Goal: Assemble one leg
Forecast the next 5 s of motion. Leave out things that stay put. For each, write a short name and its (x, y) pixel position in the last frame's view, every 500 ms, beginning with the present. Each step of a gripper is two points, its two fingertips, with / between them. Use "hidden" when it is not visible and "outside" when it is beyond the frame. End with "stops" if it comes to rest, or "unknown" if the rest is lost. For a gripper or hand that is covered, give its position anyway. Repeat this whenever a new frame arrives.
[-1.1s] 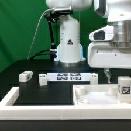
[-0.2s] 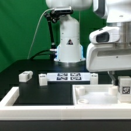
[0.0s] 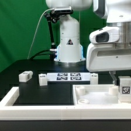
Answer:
gripper: (120, 85)/(130, 84) (120, 84)/(130, 86) (122, 84)/(127, 87) (125, 84)/(125, 87) (123, 82)/(126, 89) (120, 82)/outside (116, 86)/outside (116, 87)/outside (121, 87)/outside (122, 87)/(130, 90) (125, 87)/(129, 91)

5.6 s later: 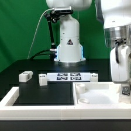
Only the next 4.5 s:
white square tabletop: (102, 95) (102, 96) (102, 96) (102, 97) (101, 97) (101, 97) (102, 97) (102, 96) (102, 94) (101, 92)
gripper: (129, 87)/(128, 91) (128, 86)/(127, 92) (123, 84)/outside (117, 84)/outside (111, 87)/outside (118, 87)/(129, 88) (118, 86)/(128, 88) (119, 86)/(125, 89) (122, 84)/(122, 88) (122, 84)/(121, 88)

